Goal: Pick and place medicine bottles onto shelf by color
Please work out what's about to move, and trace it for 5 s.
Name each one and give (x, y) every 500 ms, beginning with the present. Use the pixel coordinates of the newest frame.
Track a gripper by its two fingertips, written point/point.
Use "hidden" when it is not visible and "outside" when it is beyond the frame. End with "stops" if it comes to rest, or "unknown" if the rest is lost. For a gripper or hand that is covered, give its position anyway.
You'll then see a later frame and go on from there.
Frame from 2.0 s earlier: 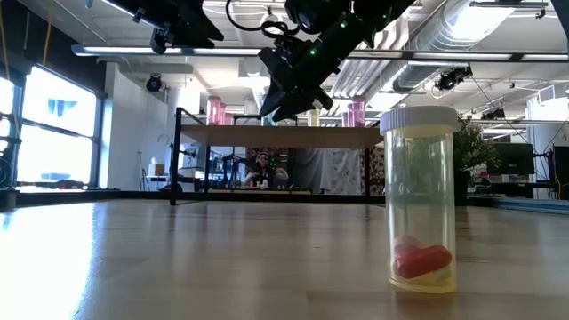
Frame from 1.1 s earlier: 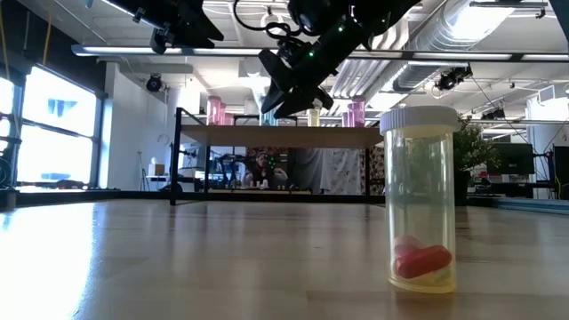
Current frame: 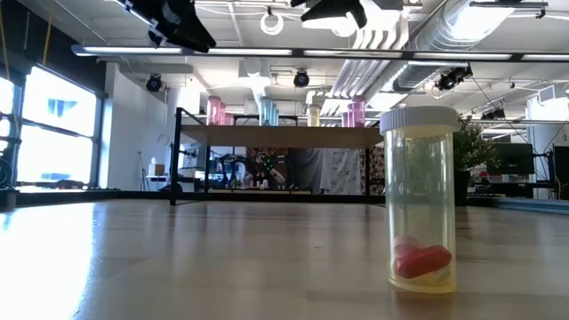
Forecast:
yellow pill bottle with white cap: (421, 199) (421, 199) (421, 199) (421, 199) (421, 199) (415, 196) (389, 182) (363, 168) (324, 123) (294, 61) (308, 41)
robot's left gripper: (210, 49)/(217, 45) (206, 53)/(210, 43) (207, 44)/(209, 30) (206, 38)/(208, 22) (206, 36)/(207, 19) (206, 36)/(207, 19) (206, 38)/(208, 23) (206, 39)/(208, 24) (206, 44)/(209, 33) stops
robot's right gripper: (290, 13)/(299, 25) outside outside outside/(369, 2) (444, 57)/(365, 91) (447, 115)/(367, 136) (443, 138)/(370, 152) (427, 142)/(382, 152) (317, 92)/(305, 107) (287, 31)/(289, 41) (321, 15)/(326, 21)

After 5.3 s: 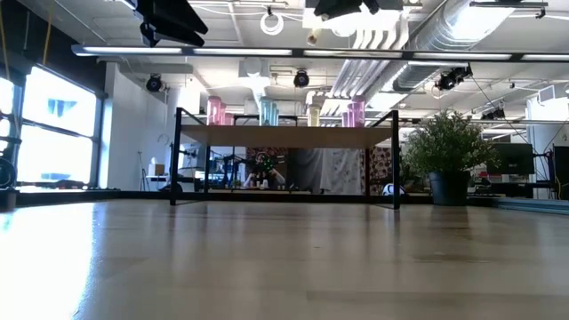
yellow pill bottle with white cap: (316, 29) (316, 82) (316, 107) (316, 112) stops
robot's left gripper: (206, 45)/(209, 35) (205, 45)/(209, 36) (205, 45)/(209, 36) (205, 45)/(209, 36) (205, 45)/(209, 36) (205, 45)/(209, 36) (202, 42)/(204, 30) (179, 56)/(175, 44) (160, 90)/(152, 79) (157, 114)/(153, 101) (158, 112)/(154, 99)
robot's right gripper: (317, 13)/(323, 17) (310, 70)/(315, 74) (309, 97)/(314, 99) (309, 102)/(314, 103) (308, 102)/(315, 104) (308, 97)/(315, 100) (306, 63)/(314, 69) outside/(314, 7) outside outside (447, 58)/(443, 73)

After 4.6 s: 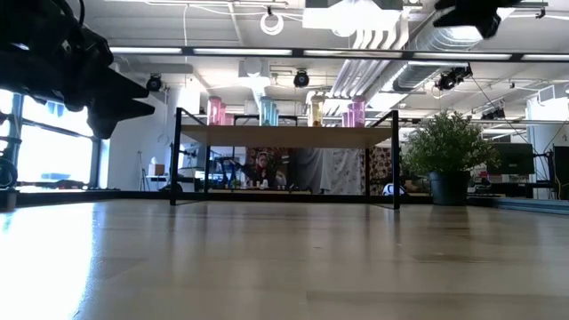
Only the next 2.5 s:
robot's right gripper: outside/(428, 11) (450, 62)/(444, 77) (454, 89)/(448, 106) (452, 94)/(448, 112) stops

